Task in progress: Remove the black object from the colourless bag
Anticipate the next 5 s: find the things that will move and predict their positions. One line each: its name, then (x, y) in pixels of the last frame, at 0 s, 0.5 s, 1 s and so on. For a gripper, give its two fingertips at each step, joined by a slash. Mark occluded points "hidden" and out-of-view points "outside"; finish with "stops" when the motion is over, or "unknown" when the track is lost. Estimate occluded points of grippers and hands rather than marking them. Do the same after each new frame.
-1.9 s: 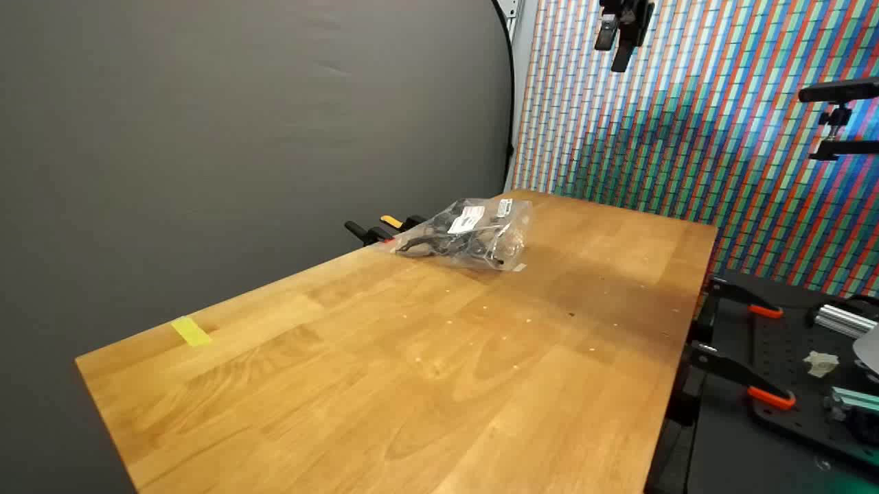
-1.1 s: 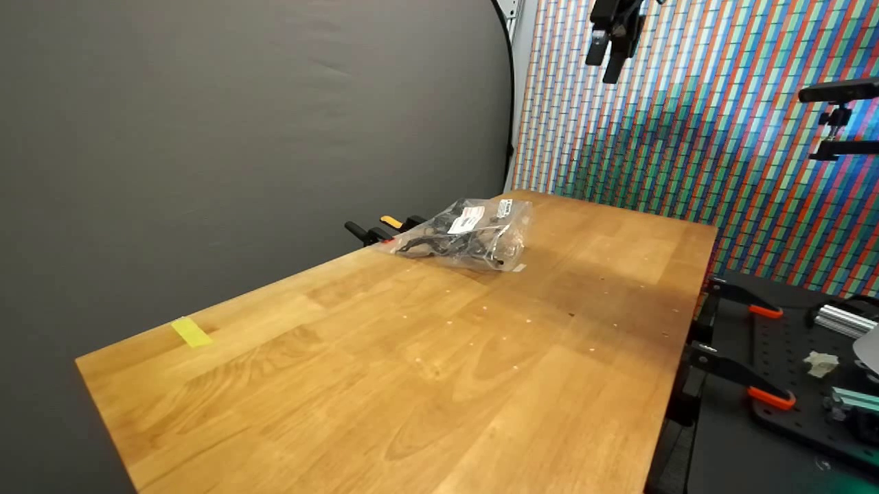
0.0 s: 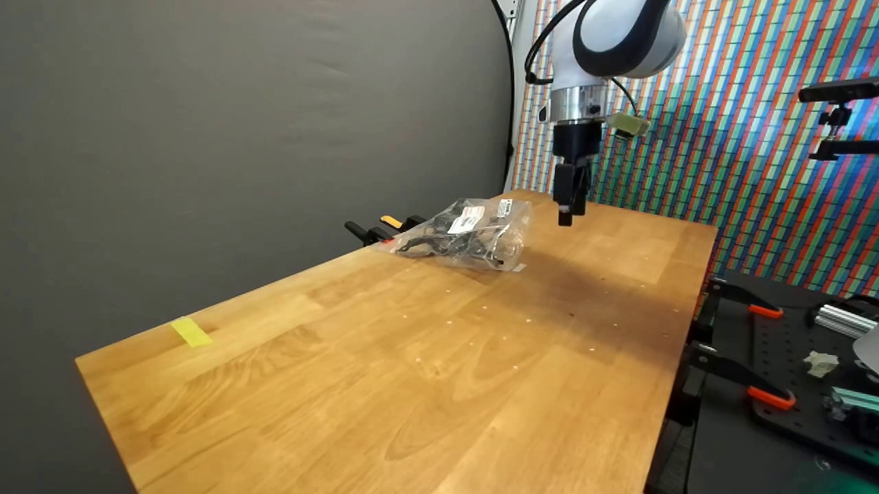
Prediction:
gripper: (577, 216)/(566, 226) (548, 236)/(535, 250) (525, 238)/(511, 251) (514, 235)/(498, 246) (509, 245)/(490, 253) (500, 240)/(480, 246) (498, 247)/(477, 252) (489, 246)/(467, 250) (486, 248)/(465, 251) (486, 251)/(470, 253) (481, 251)/(473, 252)

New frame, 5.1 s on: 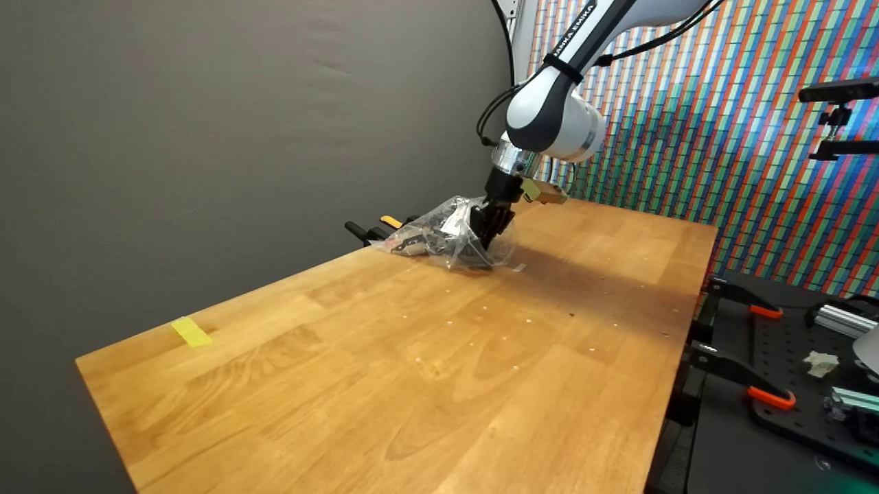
black cable with brackets: (450, 237) (452, 237) (451, 237) (450, 236) (457, 233) (492, 239) (541, 247) (579, 247) (573, 241) (509, 253) (503, 263)
clear plastic bag: (452, 235) (453, 233) (453, 233) (451, 232) (455, 230) (462, 233) (468, 239) stops
gripper: (481, 251)/(474, 252) (481, 251)/(478, 251) (480, 250)/(477, 251) (474, 247)/(472, 248) (484, 240)/(481, 241) (518, 223)/(515, 224) (574, 210)/(571, 212) (620, 179)/(618, 181) (586, 154)/(585, 156) (514, 178)/(512, 179) (521, 190)/(520, 192)

